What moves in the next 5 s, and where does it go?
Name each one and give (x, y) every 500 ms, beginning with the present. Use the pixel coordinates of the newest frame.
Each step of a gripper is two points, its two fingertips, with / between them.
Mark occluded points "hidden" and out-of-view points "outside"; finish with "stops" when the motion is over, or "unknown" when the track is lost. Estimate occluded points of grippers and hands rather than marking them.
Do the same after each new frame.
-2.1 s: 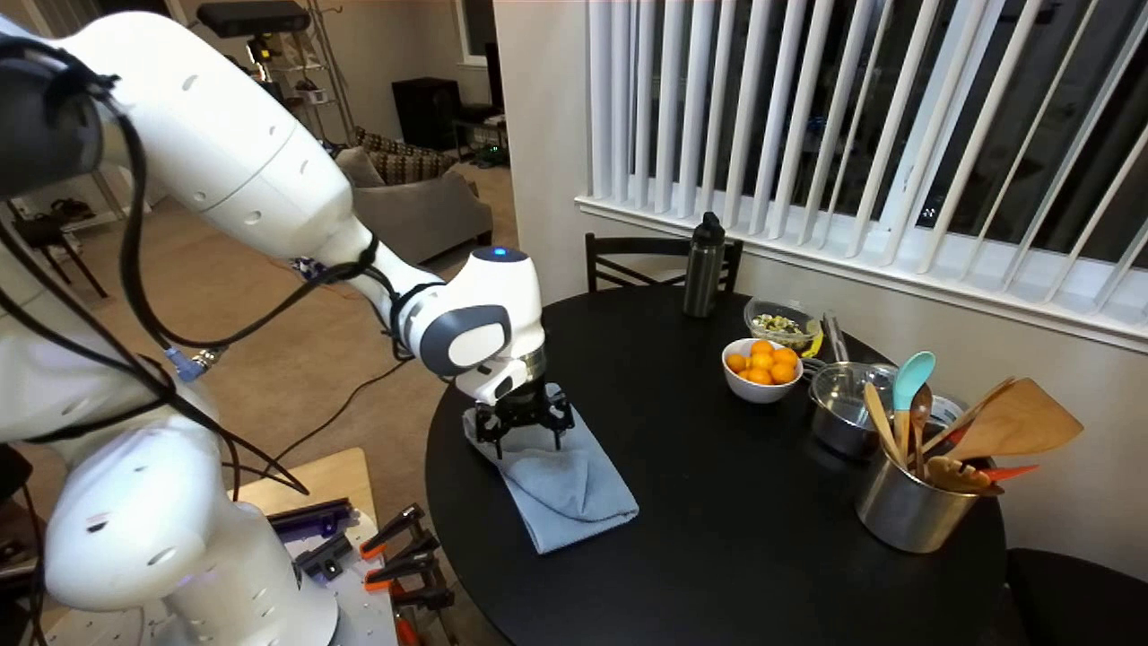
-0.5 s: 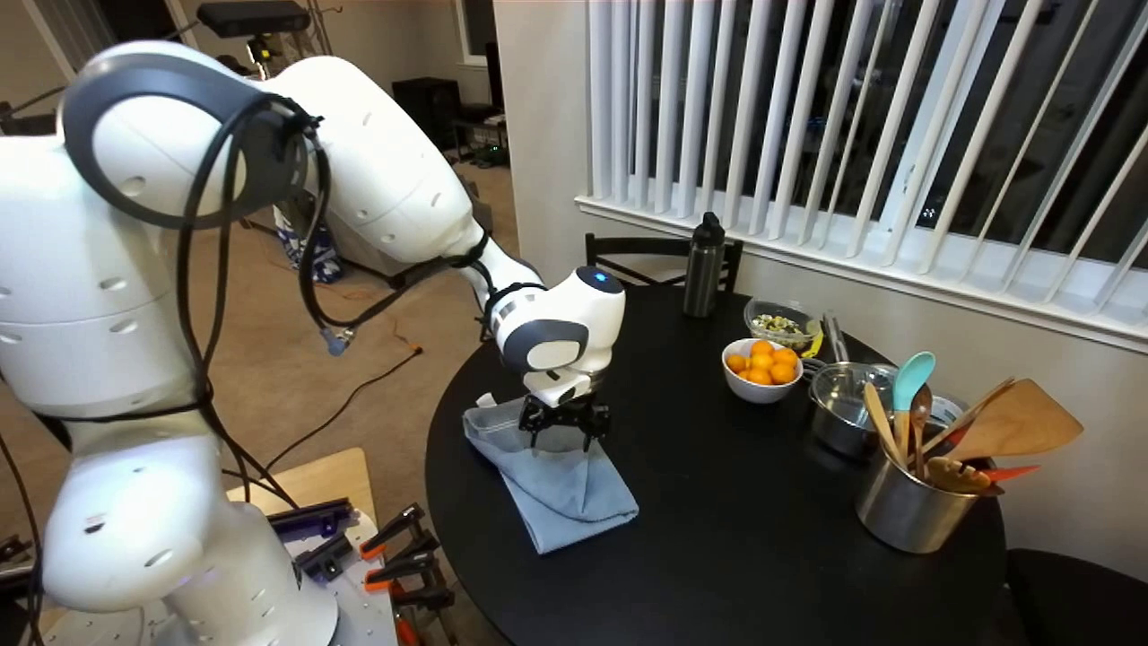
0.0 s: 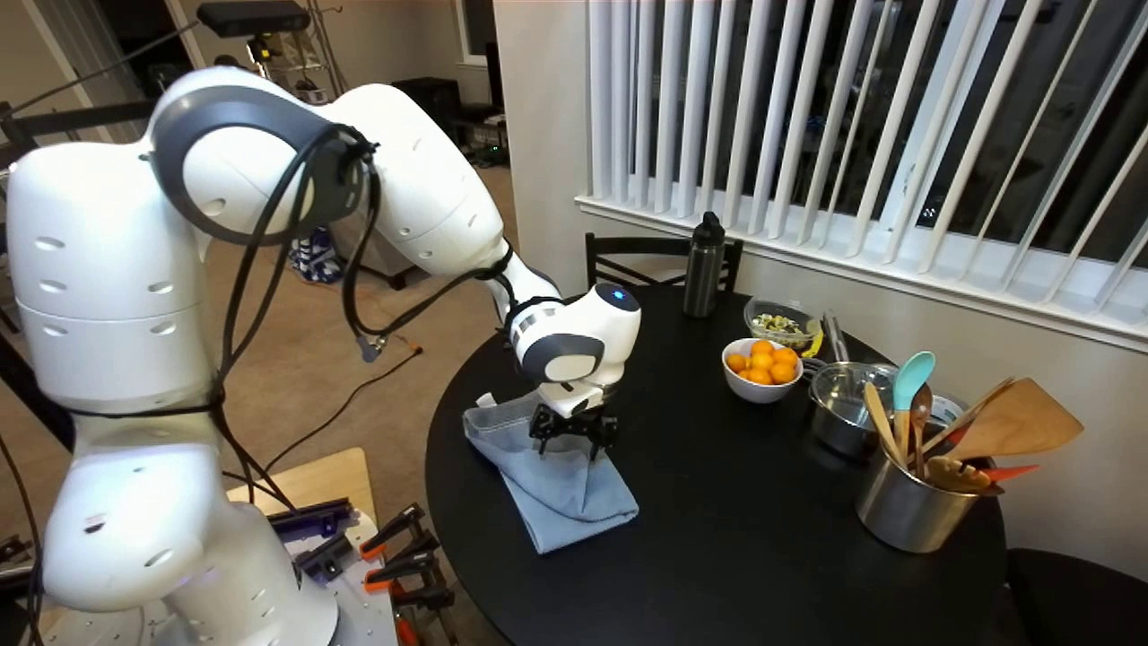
gripper: (543, 451)/(590, 457) (544, 457)/(590, 464) (538, 460)/(582, 468) (550, 464)/(572, 468) (565, 466)/(567, 467) (562, 451)/(564, 451) (547, 480)/(549, 480) (547, 499)/(549, 499) (539, 500)/(541, 499) (532, 509)/(534, 508) (518, 520)/(520, 519)

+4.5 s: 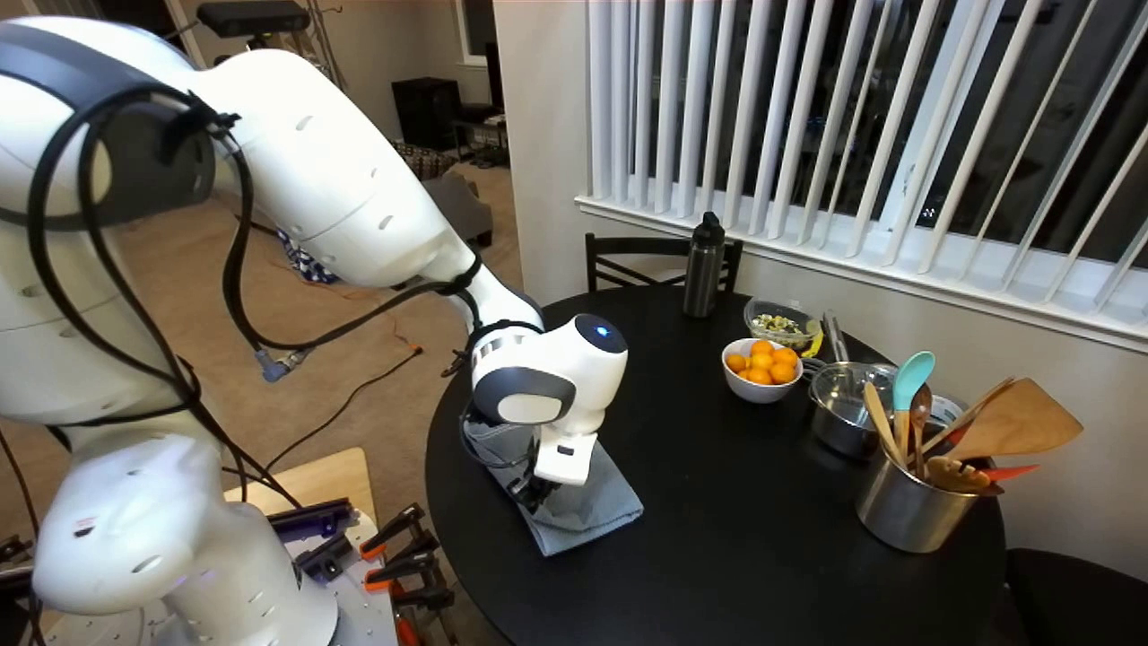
gripper: (531, 509)/(533, 508) (517, 521)/(519, 520) (503, 540)/(518, 526) (502, 556)/(538, 531) (498, 523)/(546, 502) (498, 511)/(545, 493) (489, 536)/(536, 520) (467, 569)/(516, 557) (462, 573)/(511, 564) (473, 564)/(522, 556) (487, 507)/(539, 501)

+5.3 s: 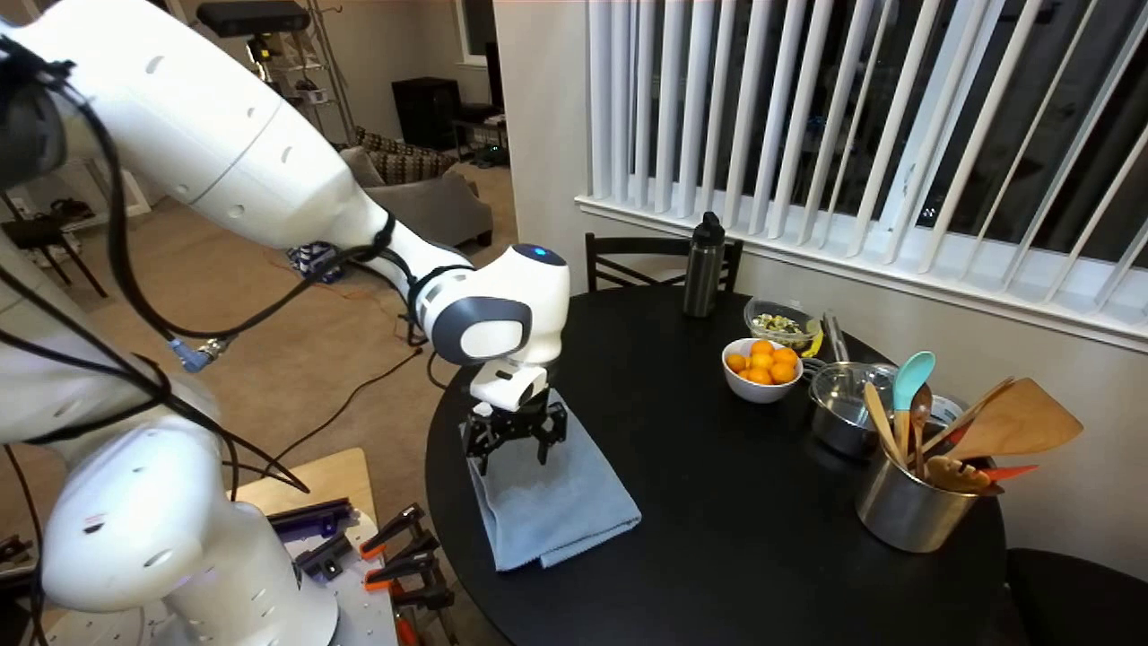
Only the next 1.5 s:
gripper: (485, 473)/(539, 464) (482, 446)/(537, 432) stops

